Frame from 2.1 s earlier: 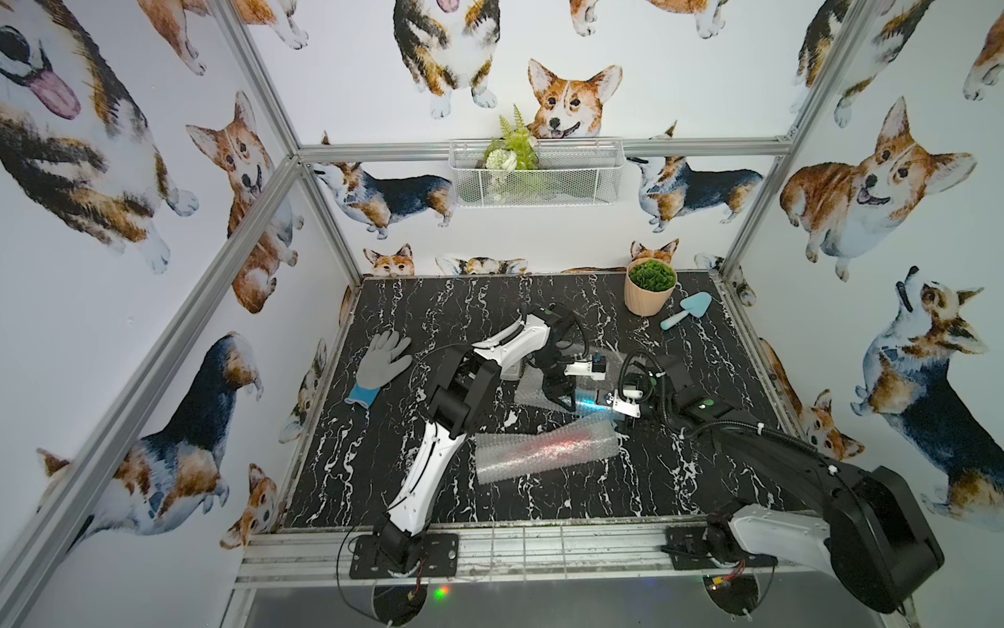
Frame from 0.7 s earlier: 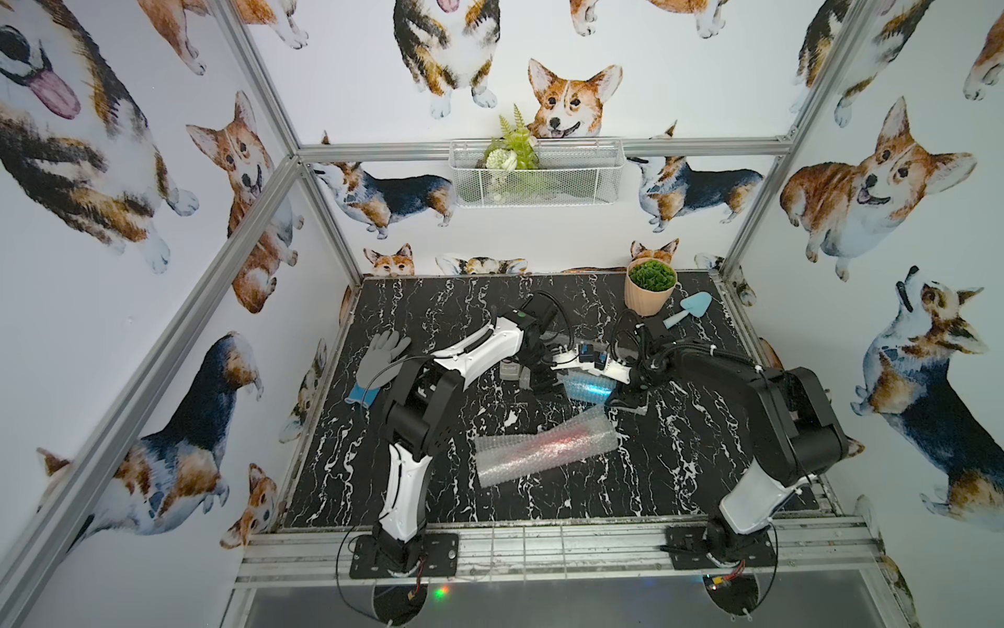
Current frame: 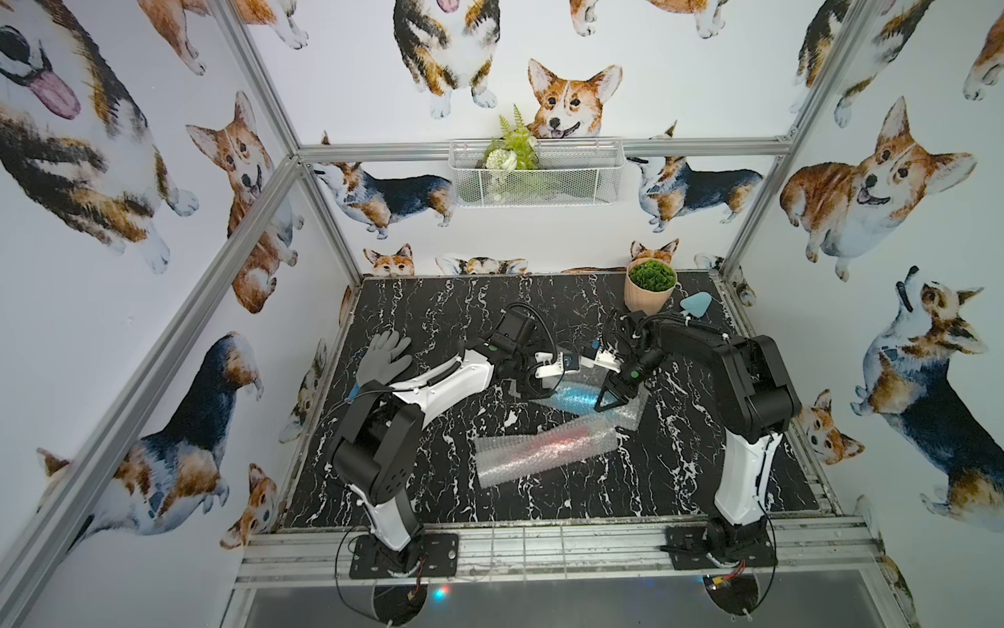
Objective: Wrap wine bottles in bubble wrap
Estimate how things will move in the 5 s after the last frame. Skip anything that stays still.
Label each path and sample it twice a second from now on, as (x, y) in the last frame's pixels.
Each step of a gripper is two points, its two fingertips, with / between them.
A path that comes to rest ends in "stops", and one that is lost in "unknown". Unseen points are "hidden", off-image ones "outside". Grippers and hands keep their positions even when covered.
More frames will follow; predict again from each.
left gripper: (541, 399)/(554, 391) (560, 419)/(571, 408) (565, 421)/(576, 411) (568, 422)/(579, 413) (563, 421)/(574, 414) (565, 424)/(574, 418) (568, 423)/(575, 418) (570, 418)/(577, 413) (574, 406)/(582, 400) stops
right gripper: (595, 410)/(602, 405) (602, 430)/(609, 425) (603, 428)/(610, 424) (609, 430)/(615, 424) (635, 442)/(640, 433) (625, 444)/(629, 435) (613, 438)/(617, 430) (609, 429)/(613, 421) (614, 420)/(619, 413) stops

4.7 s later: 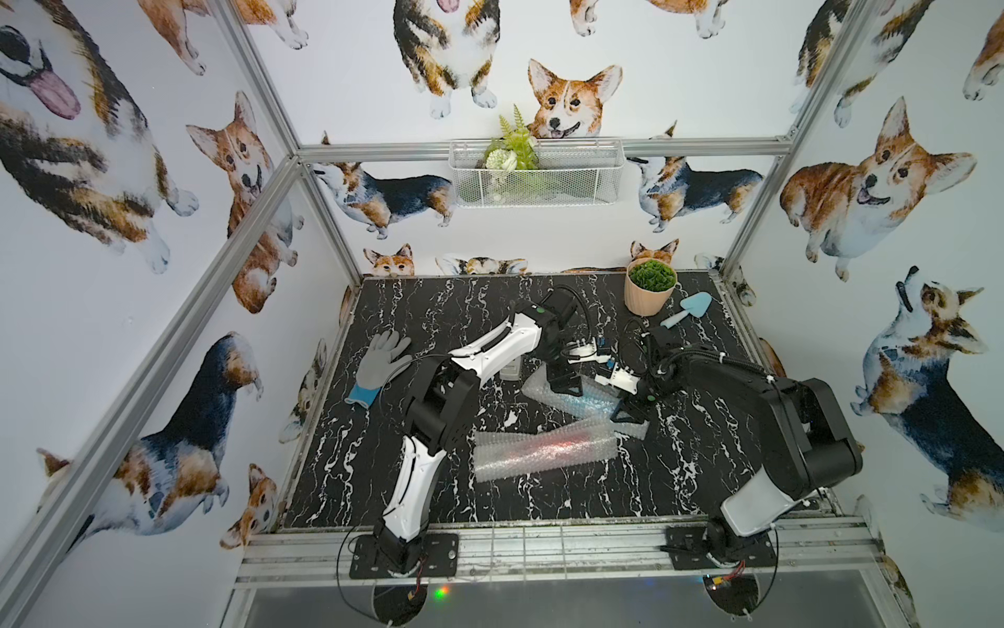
left gripper: (574, 397)/(582, 392) (569, 403)/(577, 397) (576, 410)/(584, 403) (582, 416)/(590, 410) (552, 386)/(560, 377) (514, 360)/(522, 349) (484, 349)/(490, 338) (494, 344)/(498, 335) (501, 346)/(504, 338) stops
right gripper: (612, 419)/(618, 414) (617, 424)/(623, 419) (621, 414)/(627, 409) (626, 403)/(632, 399) (619, 387)/(624, 380) (599, 371)/(604, 363) (547, 355)/(552, 349) (518, 357)/(523, 350) (512, 359)/(516, 352) stops

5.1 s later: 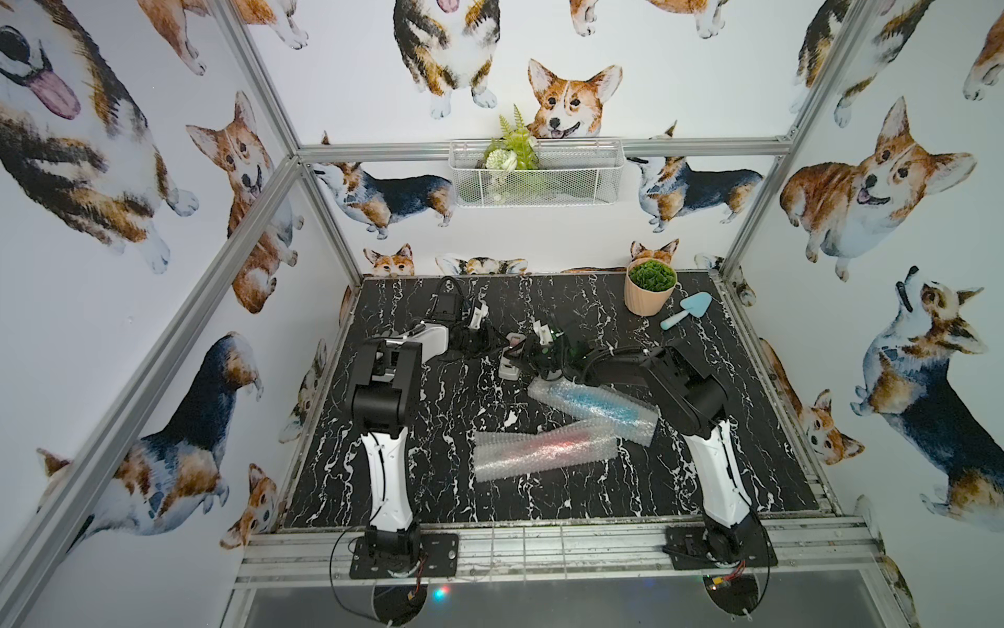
left gripper: (505, 347)/(508, 339) (507, 347)/(510, 339) (508, 347)/(511, 339) (510, 347)/(513, 339) (511, 347)/(514, 339) (512, 347)/(515, 339) (513, 346)/(516, 339) (514, 346)/(517, 339) (509, 330)/(513, 323) (504, 356)/(511, 347) (503, 389)/(514, 378)
right gripper: (507, 358)/(510, 352) (508, 361)/(511, 355) (510, 363)/(513, 356) (511, 374)/(515, 367) (511, 380)/(514, 373) (511, 385)/(514, 379) (516, 389)/(519, 382) (521, 392)/(524, 386) (532, 361)/(537, 355) (551, 352)/(557, 346) (568, 353)/(574, 347)

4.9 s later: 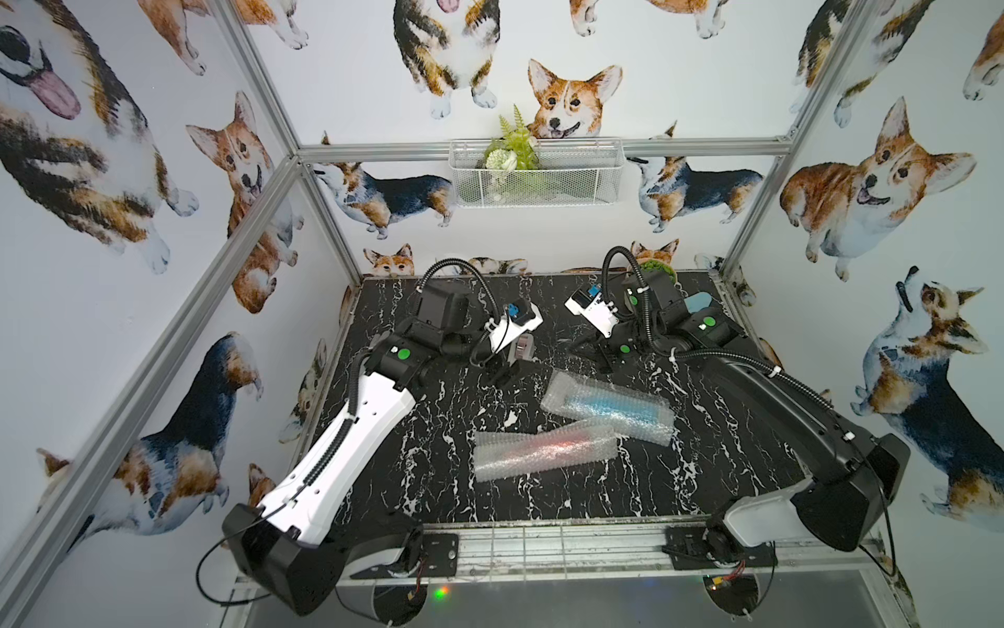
left gripper: (500, 386)/(511, 375) (511, 398)/(524, 387) (519, 393)/(532, 383) (527, 389)/(540, 379) (525, 385)/(538, 377) (524, 387)/(538, 378) (529, 393)/(546, 380) (532, 401)/(554, 383) stops
right gripper: (568, 352)/(574, 345) (568, 357)/(574, 350) (568, 359)/(574, 352) (568, 361)/(574, 354) (591, 378)/(598, 372) (614, 364)/(620, 358) (617, 376)/(623, 371) (606, 385)/(613, 380) (598, 391)/(605, 386) (597, 398)/(603, 394) (599, 405)/(606, 402)

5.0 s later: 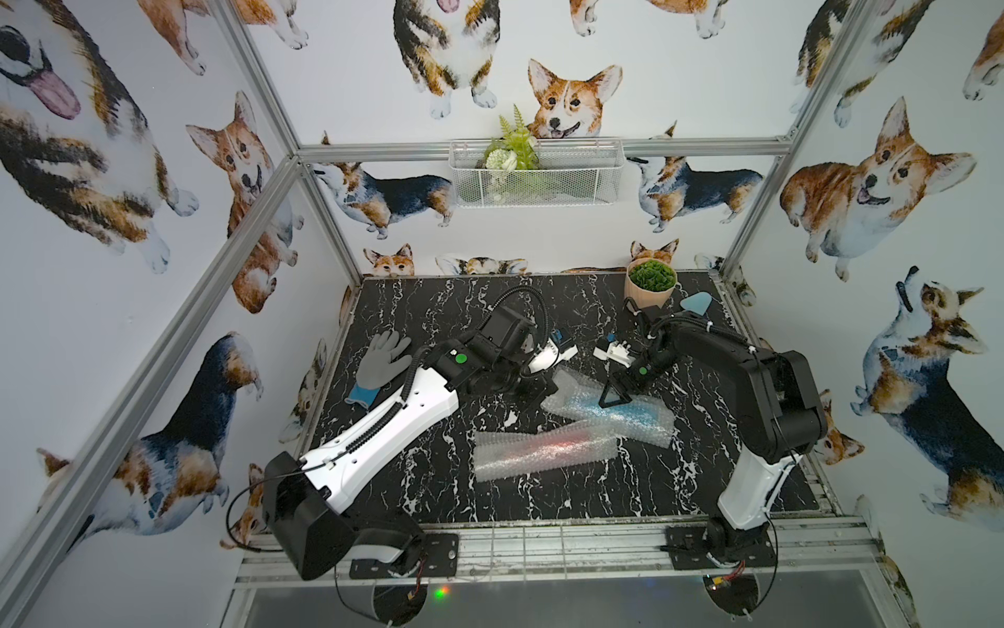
left gripper: (529, 407)/(555, 388) (529, 408)/(555, 389) (529, 408)/(555, 389) (527, 405)/(553, 387) (518, 386)/(538, 370) (510, 375)/(529, 357) (510, 376)/(529, 358) stops
right gripper: (599, 405)/(606, 402) (604, 411)/(610, 408) (605, 415)/(611, 412) (602, 420)/(608, 416) (598, 429)/(604, 423) (592, 428)/(599, 423) (604, 413)/(618, 420) (609, 395)/(622, 399) (607, 381)/(617, 378) (601, 394)/(610, 390) (595, 406)/(603, 403)

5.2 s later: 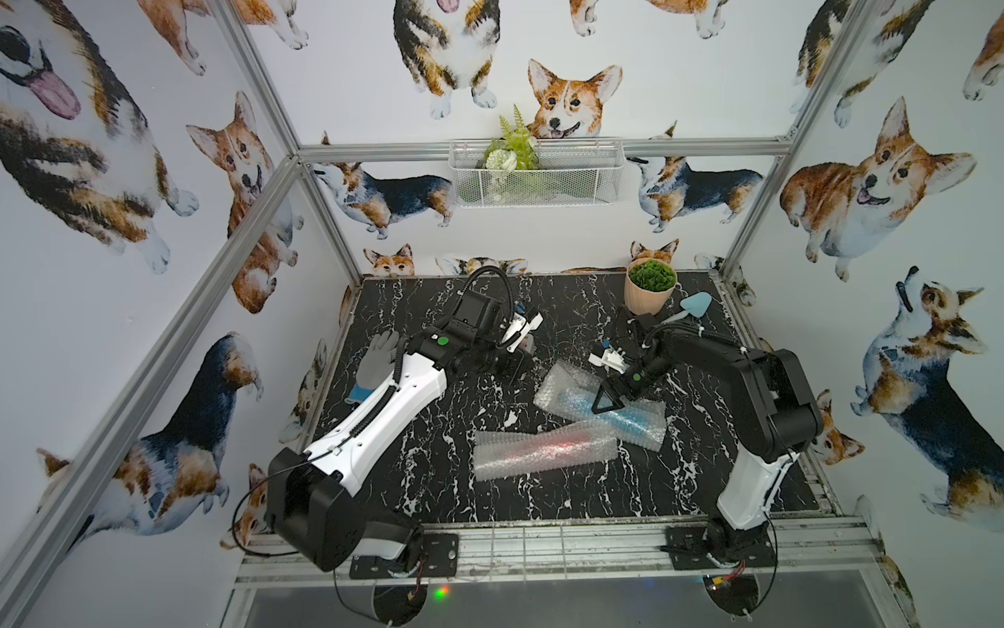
blue bottle in bubble wrap: (601, 407) (600, 408) (598, 409) (595, 407) (588, 398) (585, 392) (585, 394) (587, 400) stops
left gripper: (511, 385)/(532, 363) (511, 386)/(532, 363) (511, 387)/(532, 364) (511, 388)/(531, 365) (509, 390)/(530, 368) (511, 386)/(529, 363) (522, 375)/(533, 351) (551, 375)/(554, 351) (566, 382)/(568, 360) (574, 369)/(576, 347) (593, 363)/(595, 341)
right gripper: (593, 411)/(601, 408) (594, 414)/(601, 411) (594, 416)/(602, 413) (590, 413)/(598, 410) (582, 403)/(590, 401) (579, 405)/(587, 402) (578, 420)/(585, 412) (572, 427)/(580, 416) stops

